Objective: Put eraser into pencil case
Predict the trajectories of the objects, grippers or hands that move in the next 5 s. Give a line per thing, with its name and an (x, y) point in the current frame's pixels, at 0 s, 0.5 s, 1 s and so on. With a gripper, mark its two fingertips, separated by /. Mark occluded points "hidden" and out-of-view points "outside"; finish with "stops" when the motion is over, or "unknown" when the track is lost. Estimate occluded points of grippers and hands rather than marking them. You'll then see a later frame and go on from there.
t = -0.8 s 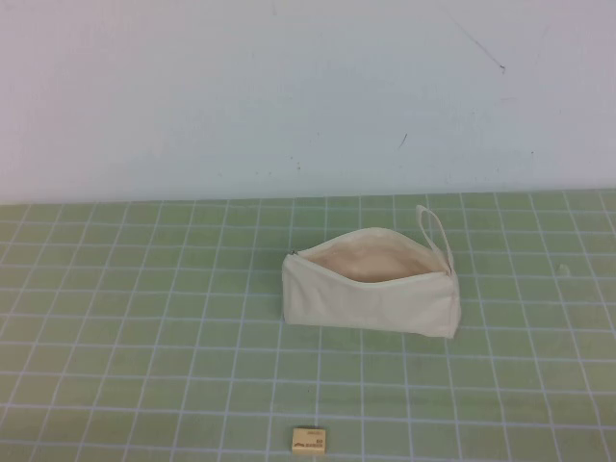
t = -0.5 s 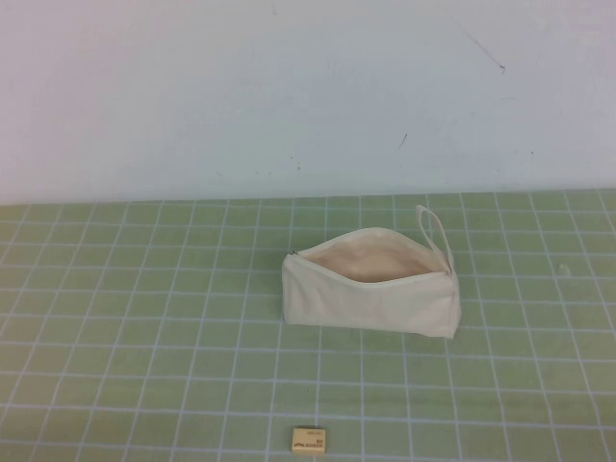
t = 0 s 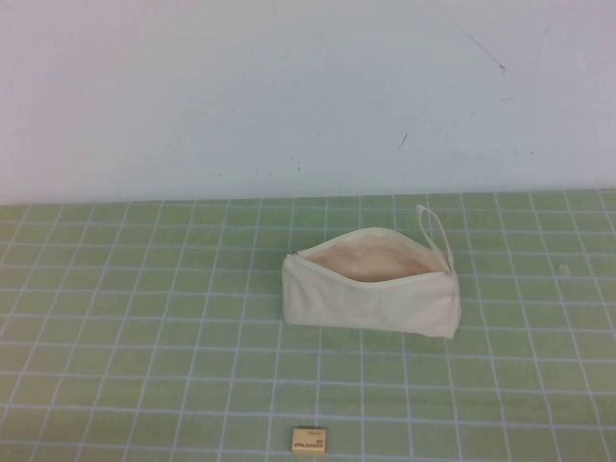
robot's right gripper: outside outside outside outside outside outside (492, 419)/(492, 419) (351, 441)/(352, 402) (308, 455)/(314, 409) (309, 460)/(316, 421) (314, 431)/(320, 412)

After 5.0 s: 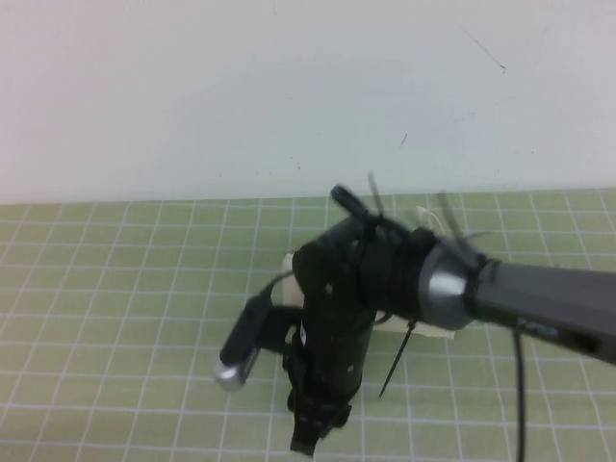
robot's right gripper: (314, 431)/(320, 412) (373, 262)/(384, 247) (387, 249)/(402, 235) (377, 222)/(393, 209) (492, 196)/(492, 195) outside outside outside outside outside outside

